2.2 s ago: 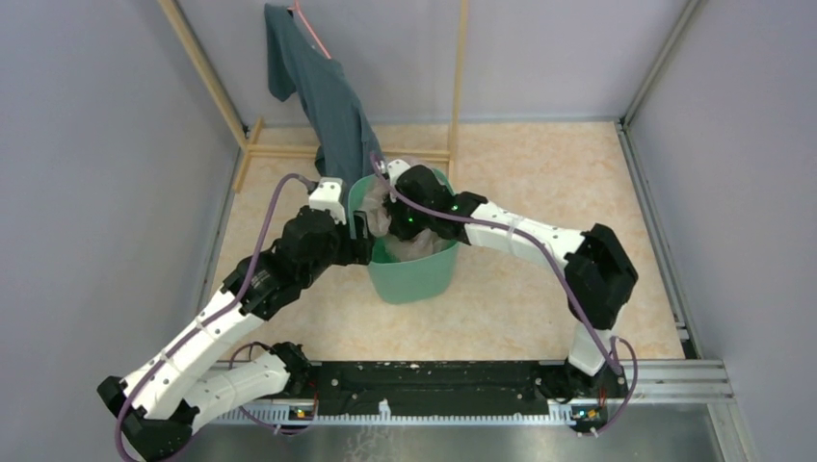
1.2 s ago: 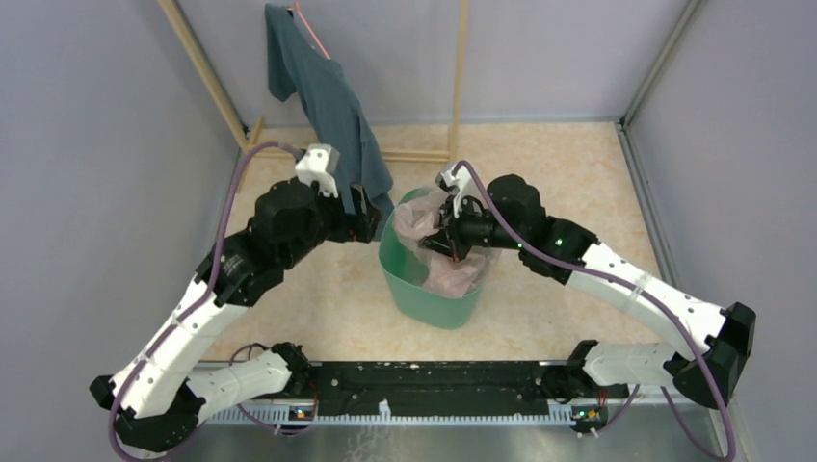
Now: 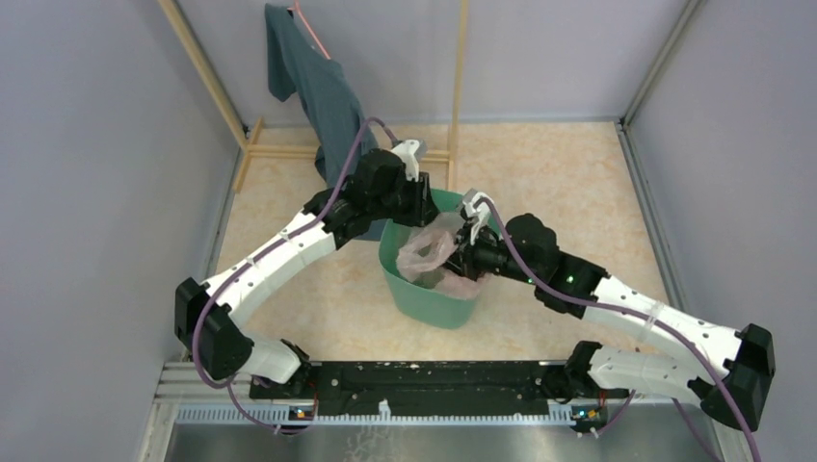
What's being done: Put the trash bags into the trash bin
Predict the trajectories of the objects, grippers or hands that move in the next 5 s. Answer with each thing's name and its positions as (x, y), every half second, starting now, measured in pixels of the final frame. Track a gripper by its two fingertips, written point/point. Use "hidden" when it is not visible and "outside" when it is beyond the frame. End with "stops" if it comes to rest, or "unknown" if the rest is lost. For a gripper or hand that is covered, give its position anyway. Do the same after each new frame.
translucent pink trash bag: (440, 257) (451, 238) (445, 234) (443, 235) (440, 234) (437, 234) (434, 235) (430, 236) (427, 233) (424, 227) (434, 222)
robot's left gripper: (429, 212)/(439, 214) (413, 208)/(444, 210) (371, 173)/(406, 188) (408, 210)/(432, 229) (404, 206)/(406, 207) (406, 209)/(406, 209) (403, 219)/(403, 219) (401, 222)/(401, 222) (382, 217)/(382, 217) (364, 222)/(364, 222) (365, 228)/(365, 228)
robot's right gripper: (432, 256)/(432, 256) (447, 232)/(447, 232) (442, 238)/(442, 238) (432, 223)/(433, 222) (428, 233)/(444, 223) (436, 219)/(462, 198) (450, 228)/(467, 208) (446, 227)/(454, 215) (439, 203)/(439, 203) (453, 185)/(453, 185) (484, 182)/(486, 183)

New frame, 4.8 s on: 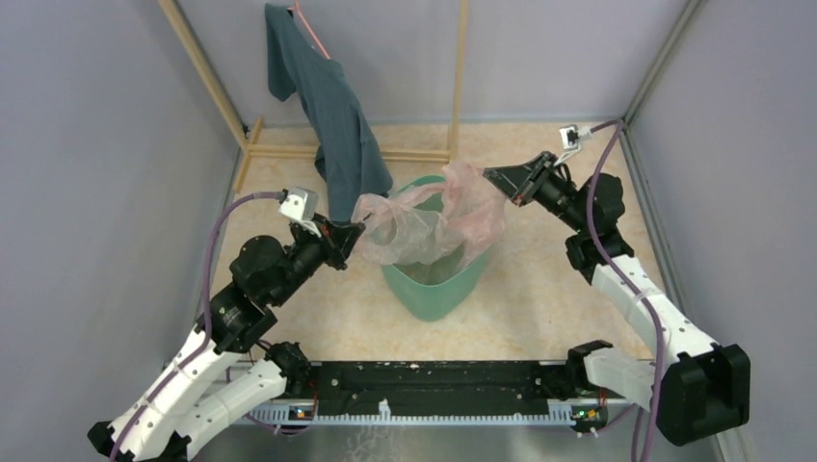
translucent pink trash bag: (435, 221) (431, 225) (433, 226) (433, 225) (435, 223) (443, 216) (460, 208) stops
green trash bin: (434, 248) (434, 248) (434, 248) (434, 248) (434, 248) (439, 243) (452, 232) stops
robot's left gripper: (364, 224)/(364, 224) (367, 229)/(367, 229) (369, 230)/(369, 230) (372, 229)/(372, 229) (365, 226)/(370, 226) (378, 231)/(378, 231) (385, 202)/(390, 202) (360, 200)/(393, 197) (403, 161)/(437, 156) (411, 161)/(431, 163) (401, 178)/(432, 184)
robot's right gripper: (484, 170)/(484, 170) (484, 186)/(501, 183) (458, 199)/(477, 168) (443, 193)/(446, 185) (465, 154)/(465, 154) (478, 162)/(478, 162) (531, 153)/(531, 153) (516, 154)/(516, 154) stops

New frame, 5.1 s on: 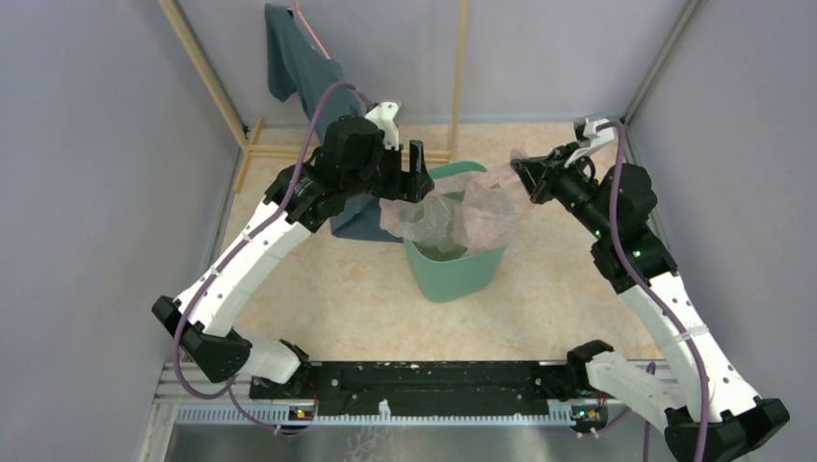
robot's left gripper: (398, 177)/(431, 184) (381, 173)/(417, 178) (413, 179)/(413, 179) (389, 229)/(389, 229) (388, 279)/(388, 279) (405, 290)/(405, 290) (409, 293)/(409, 293) (408, 292)/(408, 292) (396, 290)/(402, 293) (333, 216)/(366, 227) (430, 196)/(459, 213)
robot's right gripper: (513, 160)/(513, 160) (513, 160)/(513, 160) (515, 159)/(515, 159) (521, 143)/(521, 143) (508, 158)/(508, 158) (509, 162)/(539, 163) (506, 191)/(534, 191) (488, 201)/(489, 201) (518, 208)/(518, 208) (501, 203)/(532, 201) (482, 217)/(515, 218)

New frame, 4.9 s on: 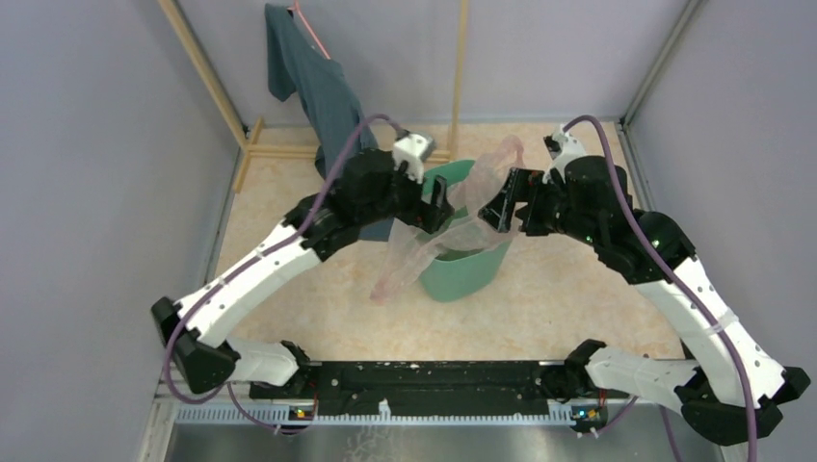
translucent pink trash bag: (454, 218) (454, 218) (462, 206) (463, 178) (462, 181) (460, 178) (462, 183) (457, 189) stops
green trash bin: (456, 230) (456, 230) (461, 225) (456, 221) (454, 221) (454, 221) (455, 219) (456, 217) stops
robot's left gripper: (421, 192)/(452, 209) (441, 191)/(458, 201) (460, 176)/(460, 176) (420, 148)/(420, 148) (417, 149)/(417, 149) (399, 149)/(399, 149) (394, 162)/(394, 162) (410, 179)/(410, 179) (435, 168)/(438, 168) (372, 129)/(409, 139) (347, 144)/(385, 147)
robot's right gripper: (481, 211)/(515, 211) (484, 238)/(513, 243) (504, 215)/(513, 216) (532, 189)/(564, 192) (487, 162)/(526, 162) (530, 186)/(530, 186) (537, 206)/(537, 206) (504, 234)/(505, 234) (487, 246)/(495, 247) (470, 248)/(481, 248) (441, 254)/(459, 253)

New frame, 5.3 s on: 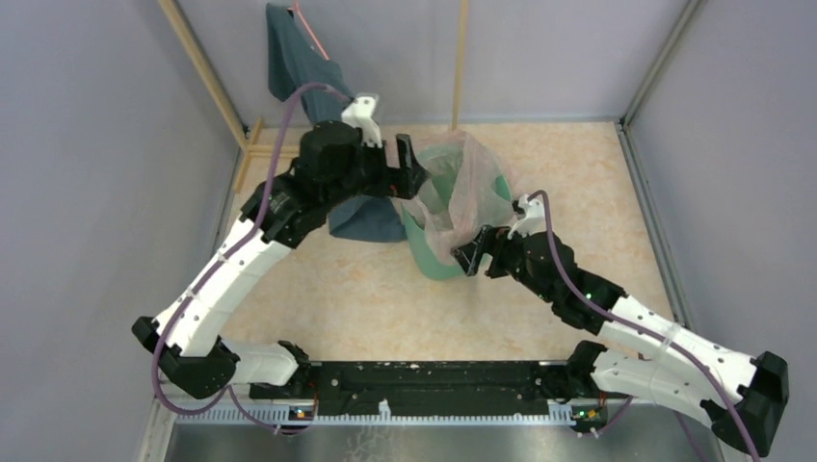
robot's left gripper: (386, 168)/(425, 173) (375, 186)/(401, 189) (369, 213)/(388, 214) (374, 229)/(383, 229) (377, 237)/(382, 237) (379, 241)/(384, 241) (386, 232)/(386, 232) (392, 236)/(392, 236) (392, 236)/(392, 236) (396, 244)/(396, 244) (397, 249)/(401, 249)
robot's right gripper: (453, 249)/(482, 245) (509, 181)/(548, 183) (506, 174)/(519, 183) (513, 177)/(514, 177) (515, 181)/(524, 185) (520, 181)/(522, 181) (533, 172)/(535, 172) (531, 167)/(545, 171) (531, 174)/(535, 175) (526, 175)/(526, 175) (501, 195)/(501, 195)

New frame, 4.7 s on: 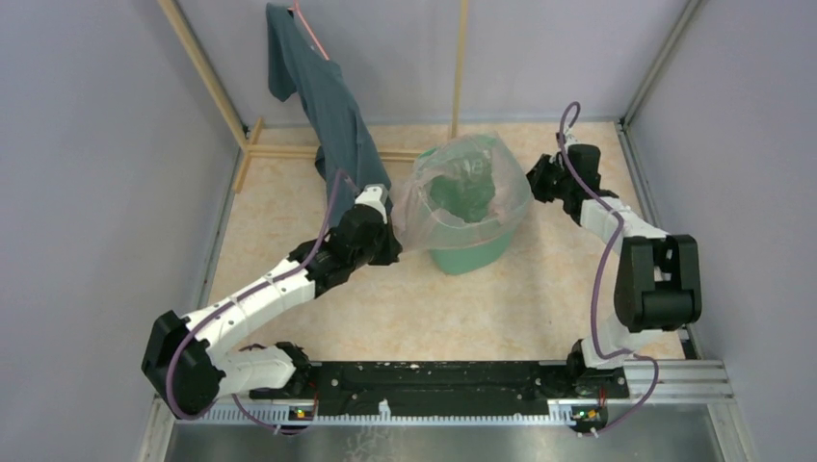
translucent pink trash bag: (462, 194) (461, 195) (463, 193) (464, 192) (465, 191) (466, 193) (461, 202) (431, 239) stops
green trash bin: (468, 205) (468, 205) (468, 205) (468, 205) (468, 205) (468, 205) (463, 211) (429, 244) (424, 249) stops
robot's left gripper: (399, 247)/(399, 247) (379, 252)/(399, 253) (356, 193)/(395, 200) (389, 186)/(409, 190) (396, 175)/(396, 175) (395, 165)/(395, 165) (402, 214)/(402, 214) (371, 258)/(371, 258) (361, 266)/(361, 266) stops
robot's right gripper: (513, 185)/(513, 185) (501, 196)/(501, 196) (505, 191)/(505, 191) (506, 193)/(506, 193) (504, 192)/(504, 192) (502, 196)/(502, 196) (496, 220)/(496, 220) (471, 256)/(471, 256) (502, 225)/(504, 225) (504, 224)/(534, 225) (479, 213)/(486, 208)

